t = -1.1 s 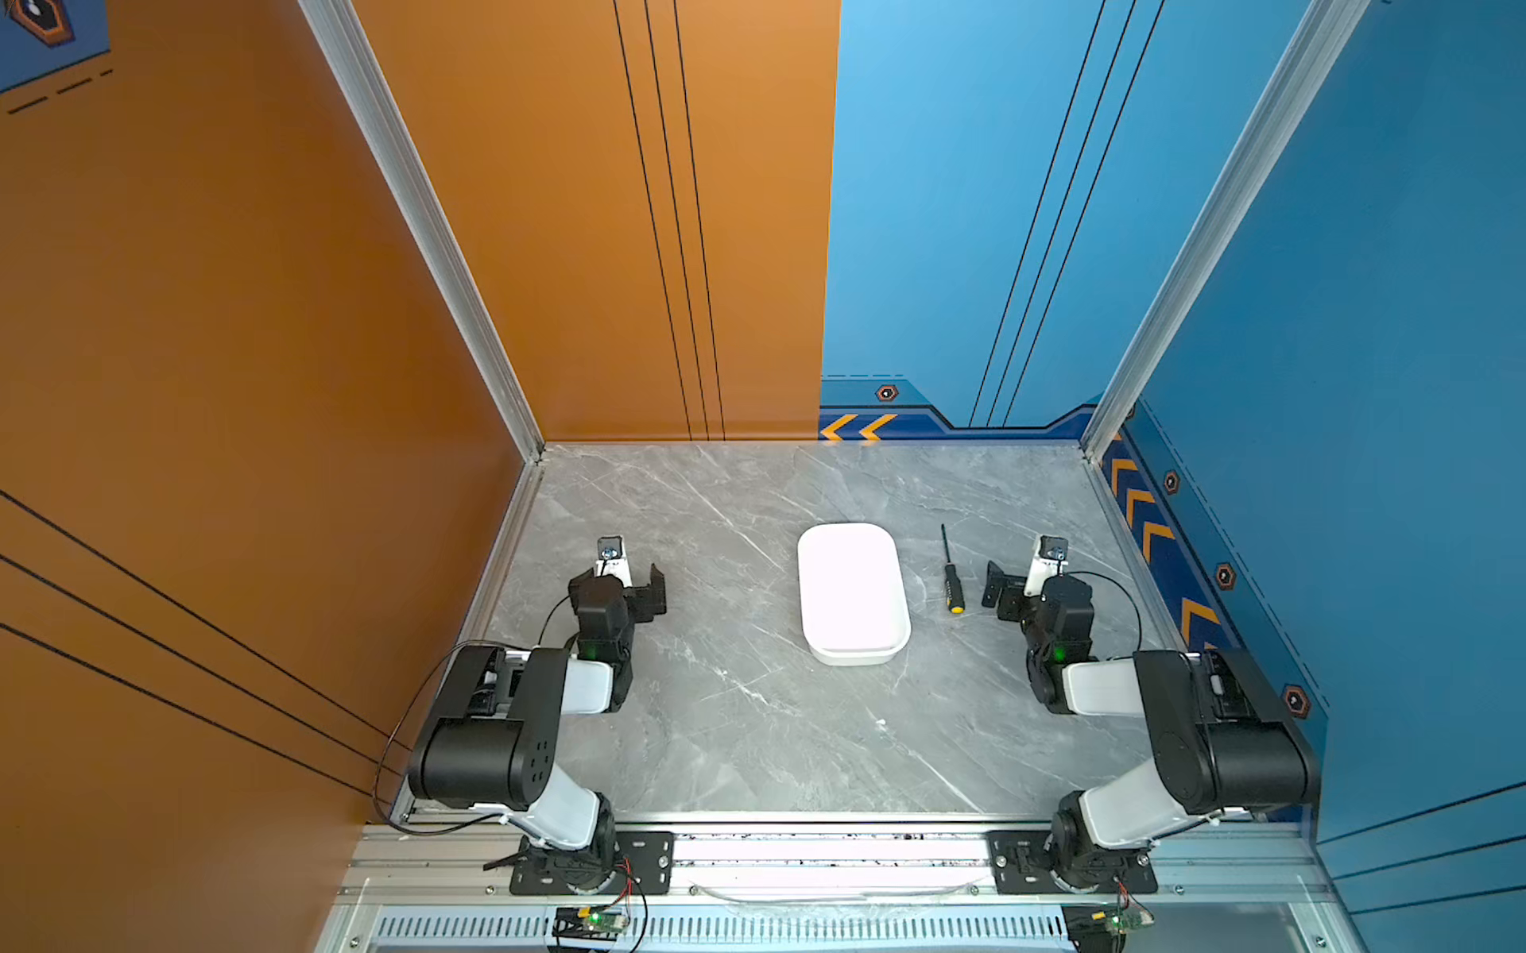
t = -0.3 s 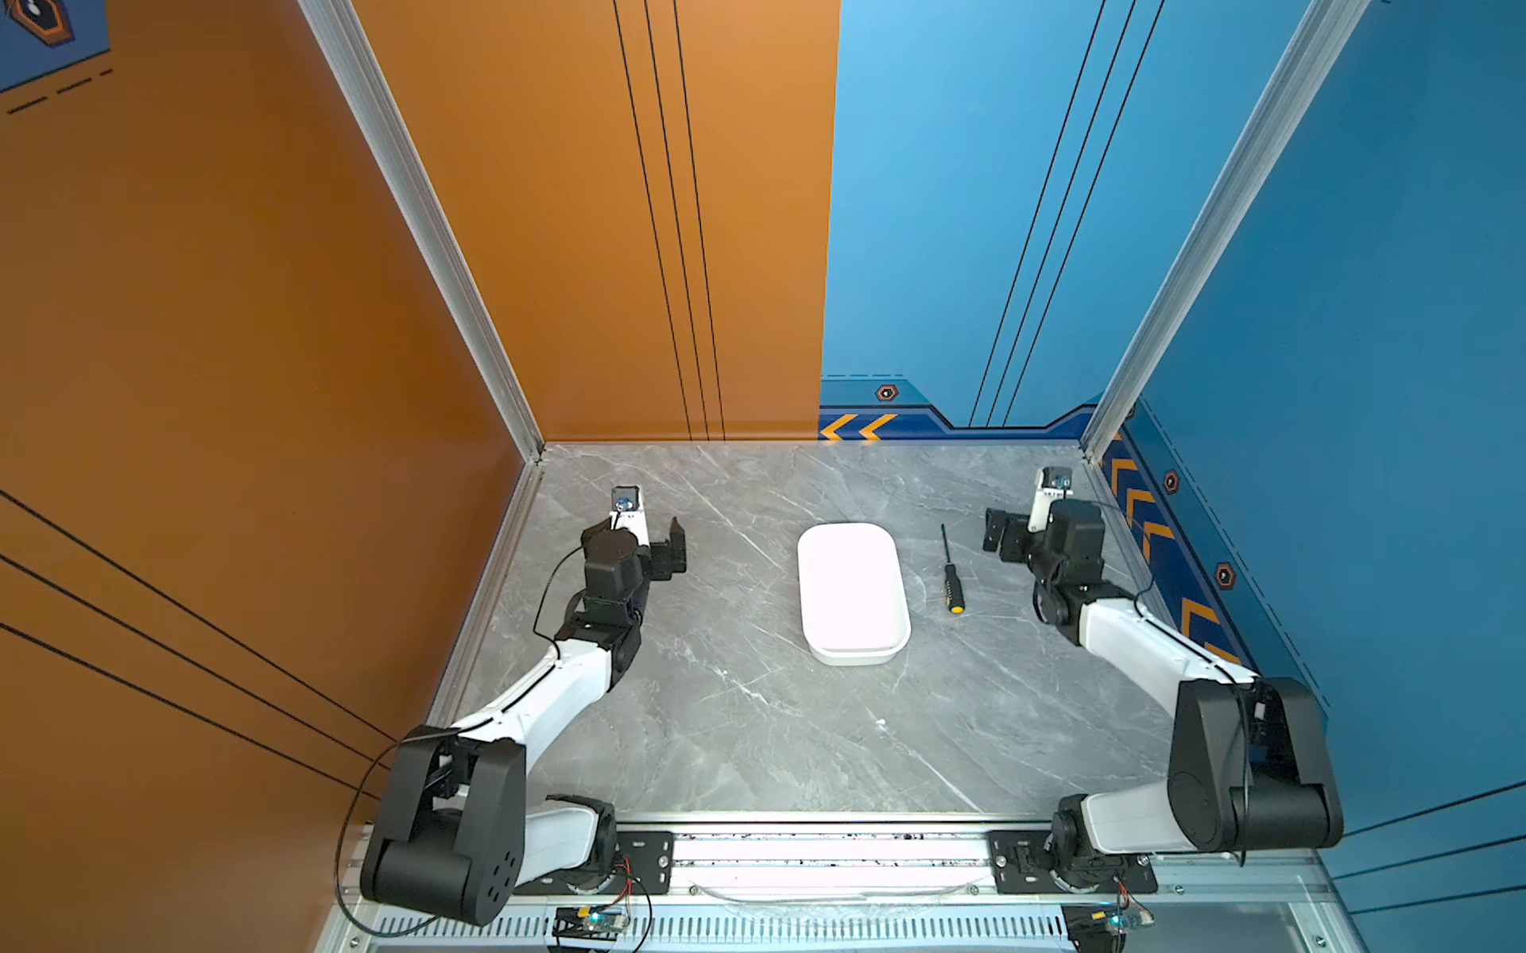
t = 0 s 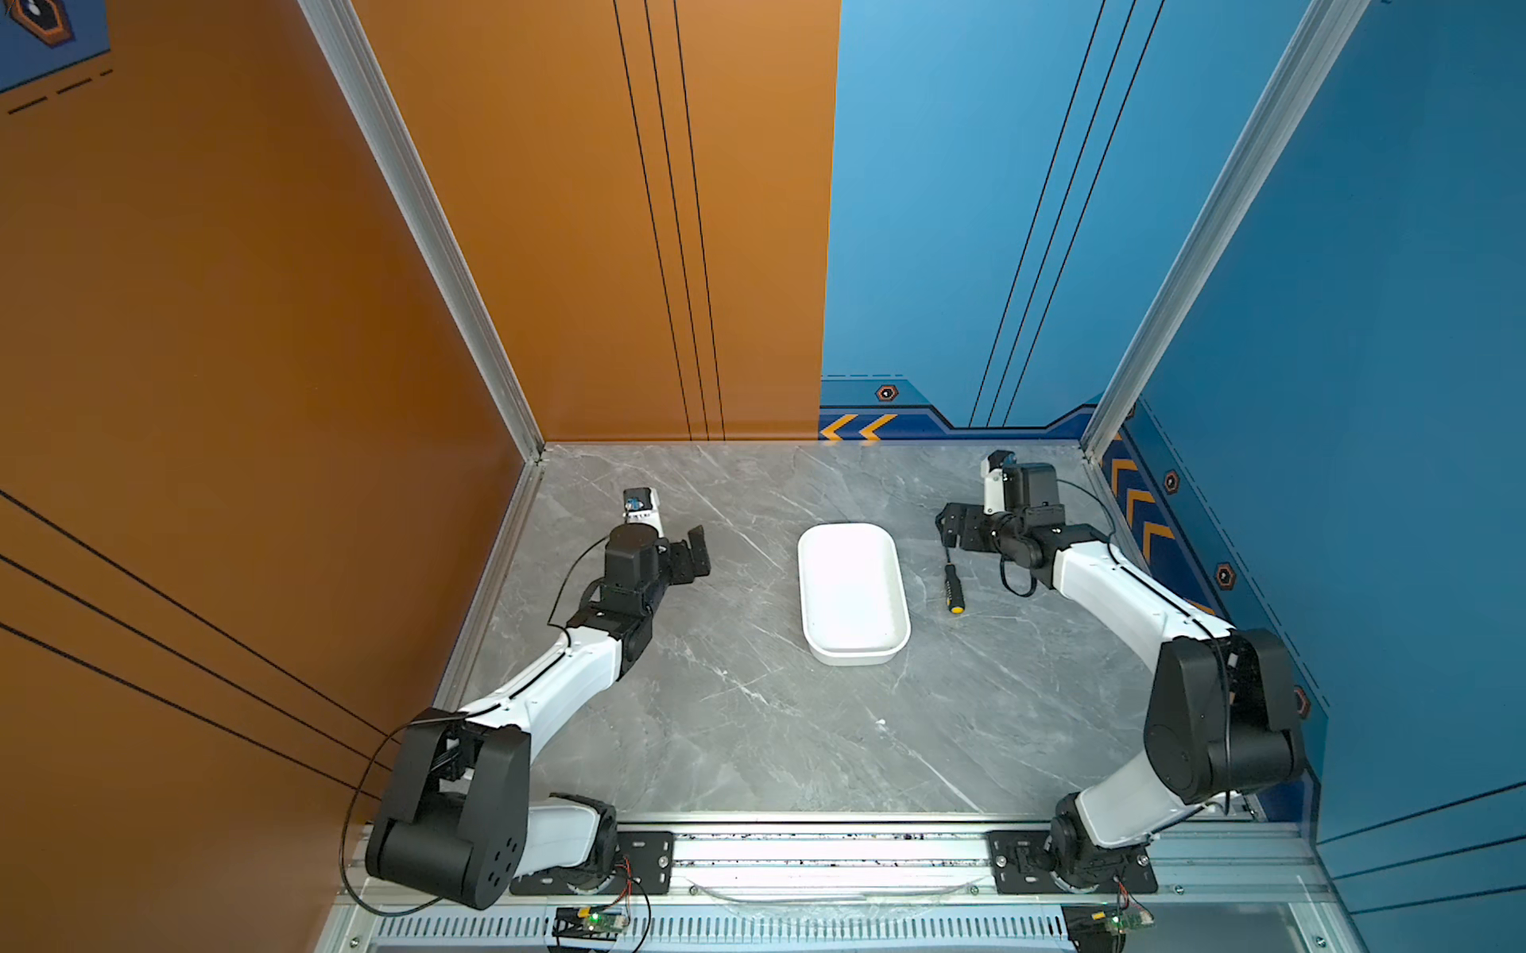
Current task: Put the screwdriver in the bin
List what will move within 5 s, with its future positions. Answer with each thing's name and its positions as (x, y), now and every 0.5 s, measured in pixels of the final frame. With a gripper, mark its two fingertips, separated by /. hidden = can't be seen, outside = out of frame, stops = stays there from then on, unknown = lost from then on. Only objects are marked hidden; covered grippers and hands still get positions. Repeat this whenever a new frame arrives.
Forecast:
black and yellow screwdriver: (951, 579) (951, 579) (951, 579) (951, 579) (951, 579) (944, 569) (915, 545) (871, 576) (855, 593) (851, 599) (851, 605)
left gripper: (699, 527)/(634, 529) (725, 558)/(665, 555) (734, 553)/(675, 553) (735, 556)/(675, 553) (736, 560)/(677, 555) (734, 560)/(677, 555) (740, 562)/(683, 556) (757, 570)/(698, 560) stops
right gripper: (939, 512)/(1004, 512) (920, 579)/(978, 579) (923, 581)/(973, 581) (931, 585)/(966, 584) (942, 589)/(960, 587) (937, 581)/(954, 578) (909, 561)/(926, 558) (864, 589)/(881, 587) (848, 605)/(867, 603) (841, 608)/(864, 605) (835, 602)/(868, 600)

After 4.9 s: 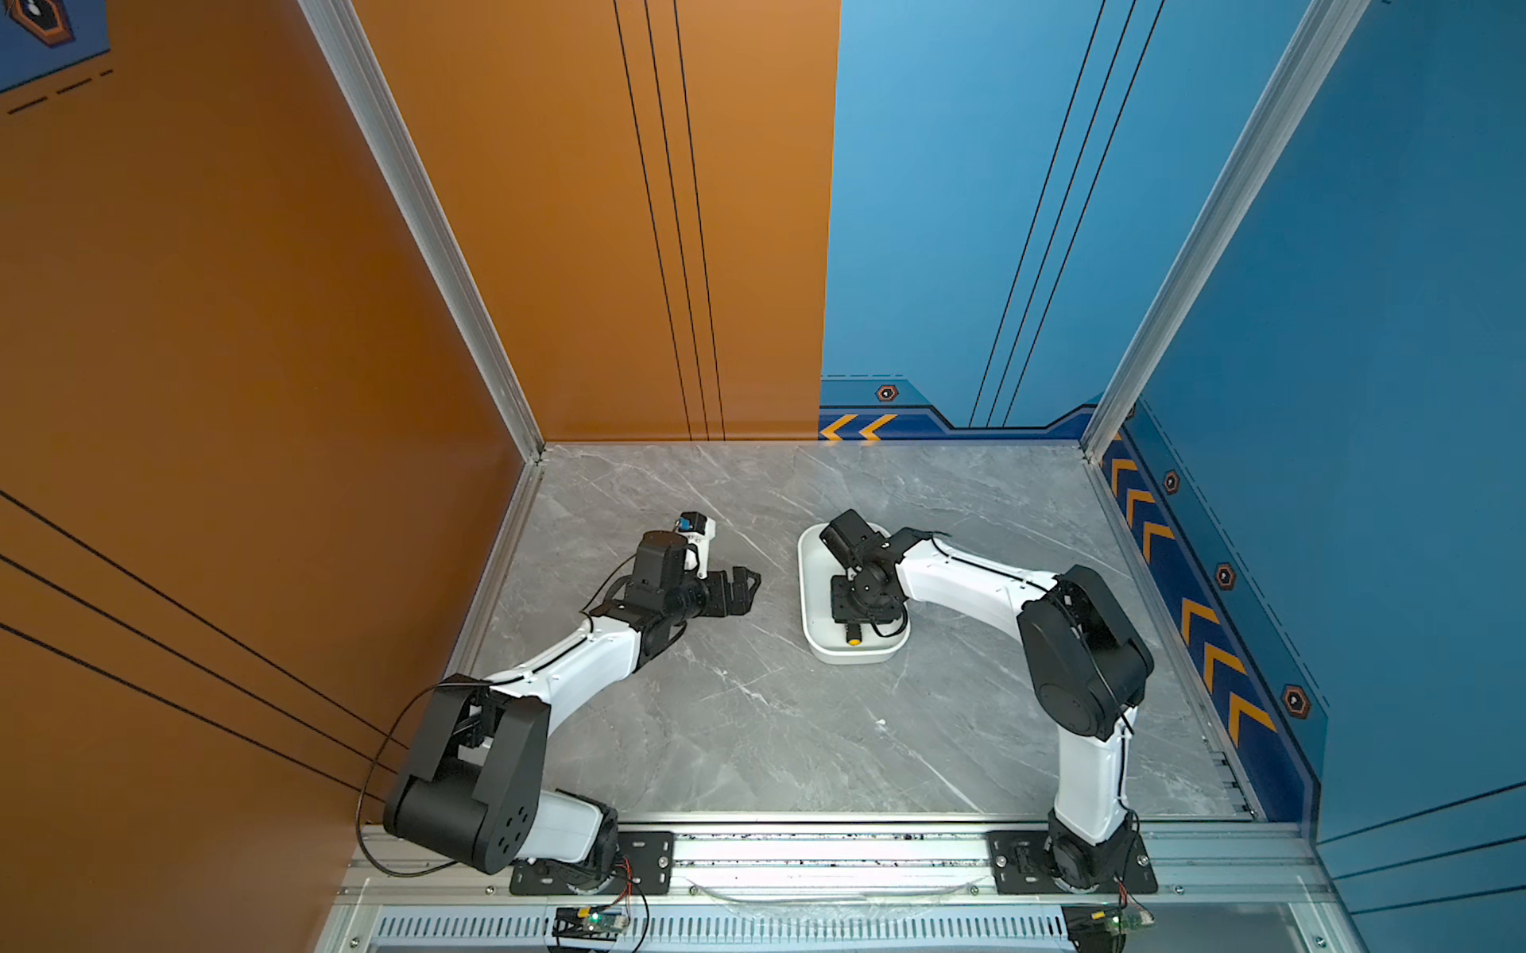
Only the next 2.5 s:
left gripper: (758, 574)/(699, 562) (749, 572)/(689, 560) (658, 536)/(594, 538) (658, 564)/(594, 564) stops
right gripper: (837, 608)/(866, 605) (830, 588)/(875, 586) (1016, 541)/(1080, 546) (1026, 565)/(1088, 579) (993, 569)/(1057, 575) (987, 566)/(1051, 570)

